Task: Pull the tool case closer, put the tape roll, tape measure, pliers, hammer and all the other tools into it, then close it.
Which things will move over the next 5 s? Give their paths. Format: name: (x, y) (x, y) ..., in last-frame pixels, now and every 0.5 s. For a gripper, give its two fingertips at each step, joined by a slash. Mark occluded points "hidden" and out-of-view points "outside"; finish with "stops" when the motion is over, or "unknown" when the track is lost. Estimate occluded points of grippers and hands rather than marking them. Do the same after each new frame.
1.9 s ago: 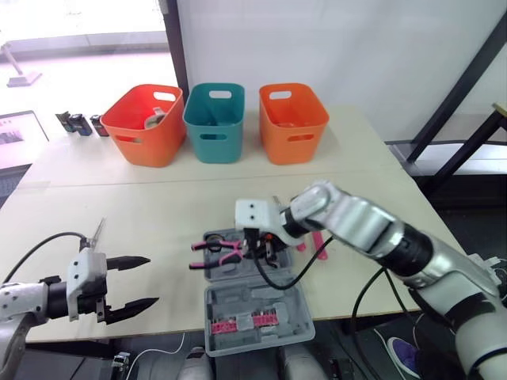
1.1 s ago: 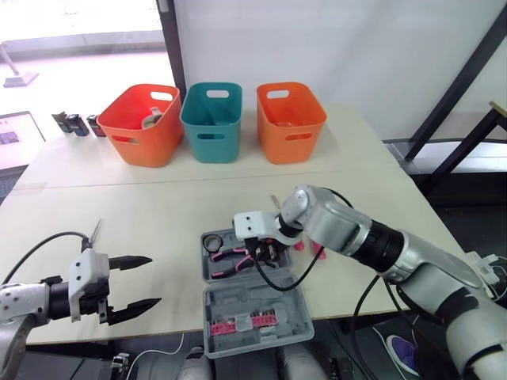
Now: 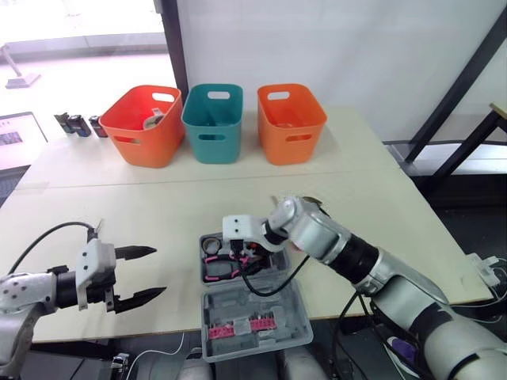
clear tester screwdriver: (93, 242) (93, 242) (93, 242) (97, 244) (97, 246) (95, 246) (92, 245) (96, 243) (103, 246) (100, 245) (97, 243)
left gripper: (157, 250)/(166, 287) (158, 248)/(168, 285) (159, 248)/(169, 285) (159, 248)/(169, 285) (157, 248)/(167, 284) (158, 246)/(168, 283) (158, 245)/(169, 281) (158, 245)/(169, 282) (158, 246)/(169, 283) (177, 268)/(183, 289) (195, 290)/(198, 296)
right gripper: (246, 260)/(247, 268) (250, 257)/(252, 267) (246, 262)/(247, 267) (242, 266)/(243, 270) (240, 267)/(240, 271) (239, 267)/(240, 270) (239, 265)/(240, 269) (240, 266)/(241, 270) (240, 268)/(241, 272) (271, 273)/(272, 277) (302, 277)/(303, 281)

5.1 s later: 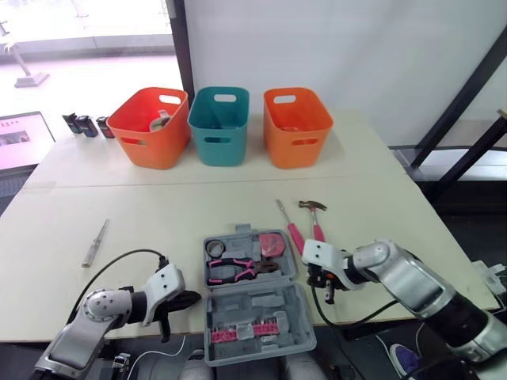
grey tool case: (256, 297) (255, 294) (248, 266) (242, 248) (238, 249) (237, 254) stops
pink and black pliers: (241, 270) (240, 267) (237, 244) (235, 230) (231, 230) (230, 234) (227, 236) stops
black tape roll: (215, 248) (215, 246) (215, 225) (215, 211) (210, 212) (208, 216) (206, 218) stops
pink tape measure: (271, 245) (270, 242) (267, 225) (265, 213) (259, 213) (257, 216) stops
left gripper: (199, 294)/(200, 298) (208, 287)/(210, 290) (207, 259)/(209, 262) (205, 240)/(207, 242) (197, 244)/(198, 247) (195, 249)/(196, 253) (194, 251)/(194, 254) (191, 253)/(192, 256) (187, 252)/(188, 255) (104, 248)/(111, 254) (8, 279)/(42, 292)
right gripper: (308, 278)/(309, 282) (291, 274)/(292, 278) (280, 252)/(281, 256) (274, 237)/(275, 240) (271, 237)/(272, 240) (269, 239)/(269, 242) (267, 241)/(268, 244) (266, 241)/(266, 244) (276, 241)/(277, 244) (342, 228)/(334, 243) (407, 238)/(389, 264)

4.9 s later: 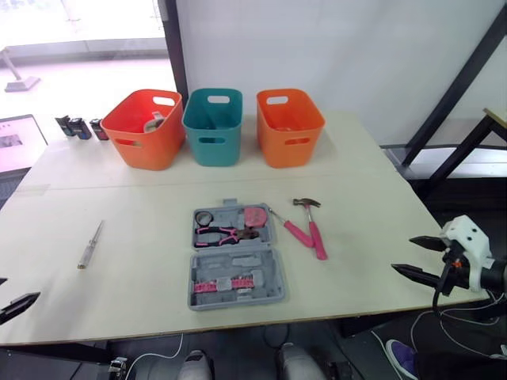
clear tester screwdriver: (90, 245) (89, 245) (89, 245) (96, 240) (100, 240) (124, 218) (184, 231) (221, 255) (229, 254) stops
left gripper: (7, 279)/(40, 293) (13, 276)/(47, 289) (93, 236)/(100, 239) (97, 236)/(121, 236) (105, 236)/(109, 250) (131, 216)/(132, 219) (185, 229)/(188, 234) (220, 253)/(222, 259) (230, 253)/(232, 258) stops
right gripper: (409, 240)/(391, 265) (400, 232)/(381, 257) (343, 209)/(327, 238) (284, 214)/(274, 251) (287, 211)/(274, 246) (293, 217)/(279, 250) (299, 213)/(283, 244) (299, 215)/(282, 245) stops

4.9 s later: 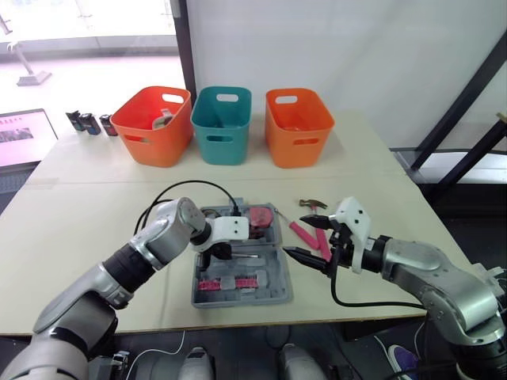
left gripper: (230, 253)/(231, 259) (232, 253)/(234, 259) (229, 253)/(231, 257) (228, 252)/(230, 257) (228, 251)/(229, 256) (228, 251)/(230, 256) (227, 244)/(230, 262) (208, 230)/(210, 236) (217, 242)/(218, 246) (226, 250)/(228, 253) (233, 250)/(234, 253)
right gripper: (299, 218)/(282, 248) (299, 219)/(282, 249) (298, 221)/(281, 251) (298, 222)/(281, 252) (298, 222)/(281, 252) (299, 222)/(281, 253) (298, 224)/(281, 254) stops

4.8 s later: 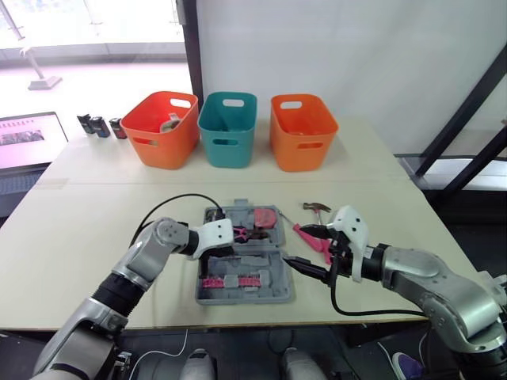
left gripper: (233, 250)/(234, 253) (234, 251)/(235, 254) (236, 251)/(237, 254) (227, 231)/(228, 234) (218, 247)/(219, 250) (223, 255)/(224, 258) (229, 250)/(230, 253) (230, 246)/(231, 248) (237, 249)/(237, 252) (242, 250)/(242, 253) (197, 249)/(198, 252)
right gripper: (299, 228)/(282, 258) (299, 228)/(282, 258) (299, 227)/(282, 257) (299, 226)/(283, 257) (299, 226)/(283, 256) (299, 226)/(283, 256) (300, 227)/(284, 257) (300, 228)/(284, 258) (300, 229)/(284, 259) (301, 230)/(284, 260) (326, 231)/(307, 258)

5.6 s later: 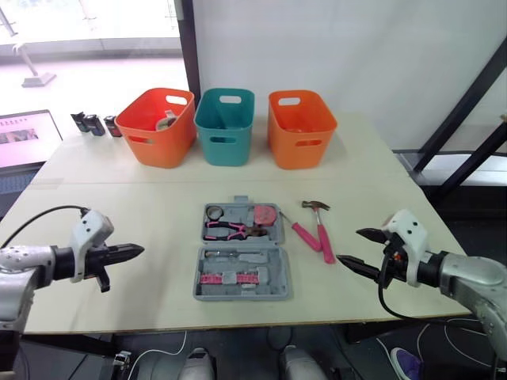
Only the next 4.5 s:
pink-handled hammer: (322, 230) (322, 230) (320, 230) (317, 229) (316, 229) (319, 229) (322, 230) (332, 248) (337, 268) (333, 270)
left gripper: (143, 248)/(144, 250) (163, 244)/(164, 246) (85, 256)/(104, 267) (80, 256)/(106, 276) (160, 245)/(177, 274) (183, 245)/(197, 279) (182, 245)/(197, 279) (183, 243)/(199, 277) (186, 240)/(201, 273) (186, 239)/(202, 272)
right gripper: (356, 231)/(336, 256) (350, 230)/(331, 256) (407, 241)/(384, 262) (412, 242)/(385, 260) (350, 228)/(326, 237) (325, 220)/(309, 219) (323, 219)/(315, 220) (330, 235)/(324, 236) (335, 253)/(329, 254) (338, 253)/(324, 253)

